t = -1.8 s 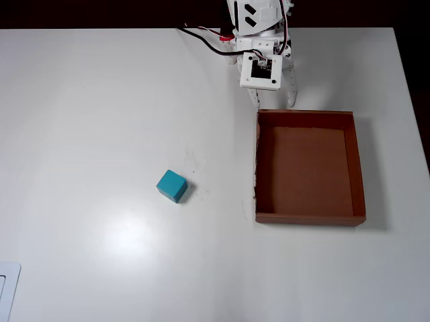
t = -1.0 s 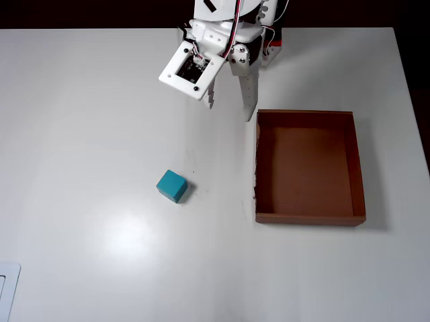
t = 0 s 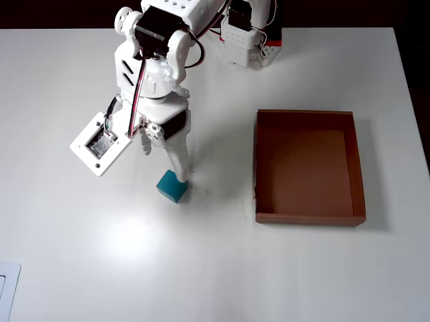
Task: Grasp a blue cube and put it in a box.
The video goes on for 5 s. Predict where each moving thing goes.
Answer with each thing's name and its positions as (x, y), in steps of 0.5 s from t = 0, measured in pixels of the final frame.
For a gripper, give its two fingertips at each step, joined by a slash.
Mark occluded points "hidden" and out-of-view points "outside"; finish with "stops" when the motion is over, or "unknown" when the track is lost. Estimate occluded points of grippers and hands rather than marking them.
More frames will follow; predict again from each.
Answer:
blue cube: (172, 186) (172, 186) (172, 186) (171, 186) (170, 186) (166, 186) (175, 183) (221, 164) hidden hidden hidden
gripper: (155, 160)/(161, 179) (162, 170)/(168, 189) (171, 178)/(177, 193) (168, 183)/(172, 192) (168, 184)/(169, 187) (168, 185)/(169, 187) (168, 185)/(168, 187) (209, 162)/(211, 164) (273, 134)/(275, 135) (289, 138)/(291, 139) (298, 155)/(300, 156)

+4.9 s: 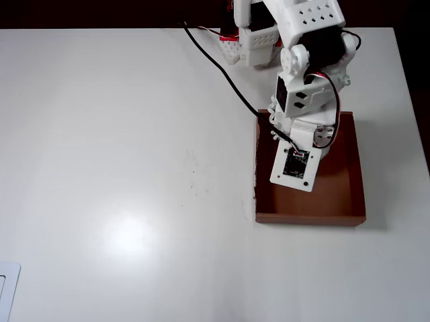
gripper: (297, 152)/(299, 154) (298, 157)/(299, 158) (297, 157)/(305, 162) (293, 145)/(303, 151) (287, 120)/(298, 125) (276, 104)/(286, 107) (275, 110)/(283, 111) stops

